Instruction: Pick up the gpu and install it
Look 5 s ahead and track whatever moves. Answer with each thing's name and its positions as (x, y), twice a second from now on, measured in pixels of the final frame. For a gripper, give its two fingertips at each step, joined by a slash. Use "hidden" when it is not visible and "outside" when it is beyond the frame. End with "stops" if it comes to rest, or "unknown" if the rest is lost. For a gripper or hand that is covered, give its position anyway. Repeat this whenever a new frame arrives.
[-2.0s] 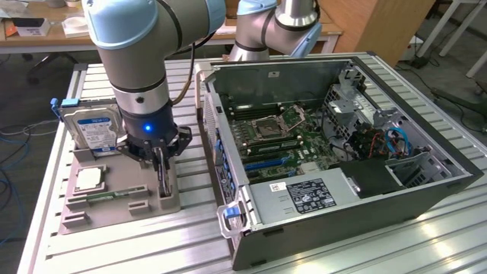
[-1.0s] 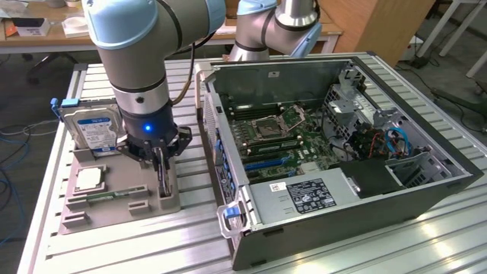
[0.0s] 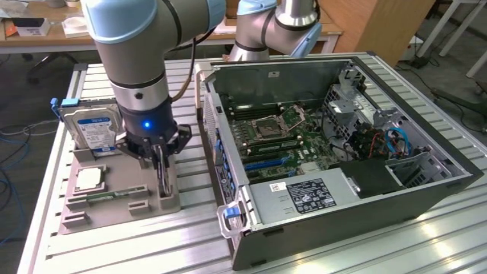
graphics card: (162, 167) (162, 166) (161, 165) (161, 164) (161, 162) (161, 161) (160, 160) (160, 159) (159, 157) stops
gripper: (166, 166)/(158, 167) (166, 164)/(158, 166) (166, 163)/(157, 165) (166, 162)/(157, 164) (165, 161)/(157, 162) (165, 160)/(157, 161) (165, 158)/(156, 159) (165, 157)/(156, 158) (164, 155)/(155, 157) stops

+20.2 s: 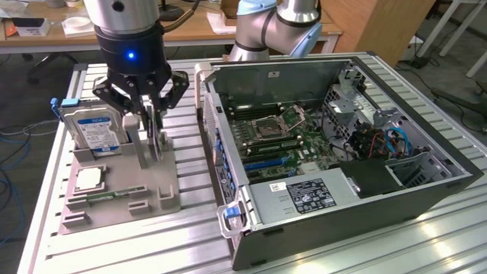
graphics card: (154, 130) (153, 128) (153, 126) (152, 124) (152, 122) (151, 119) (151, 118) (151, 116) (150, 115) stops
gripper: (159, 127)/(149, 129) (159, 126)/(149, 127) (159, 124)/(148, 125) (158, 122)/(148, 123) (158, 119)/(147, 120) (157, 117)/(147, 118) (157, 115)/(146, 116) (156, 114)/(146, 115) (156, 113)/(145, 114) stops

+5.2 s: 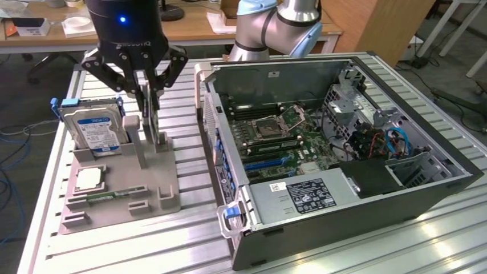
graphics card: (149, 111) (149, 109) (148, 107) (148, 105) (148, 103) (150, 103) (153, 102) (156, 102) (159, 102) stops
gripper: (155, 109)/(145, 111) (155, 108)/(144, 109) (155, 106)/(144, 107) (154, 104)/(143, 105) (154, 102)/(143, 103) (154, 102)/(143, 103) (156, 102)/(144, 102) (161, 101)/(150, 102) (165, 101)/(154, 102) stops

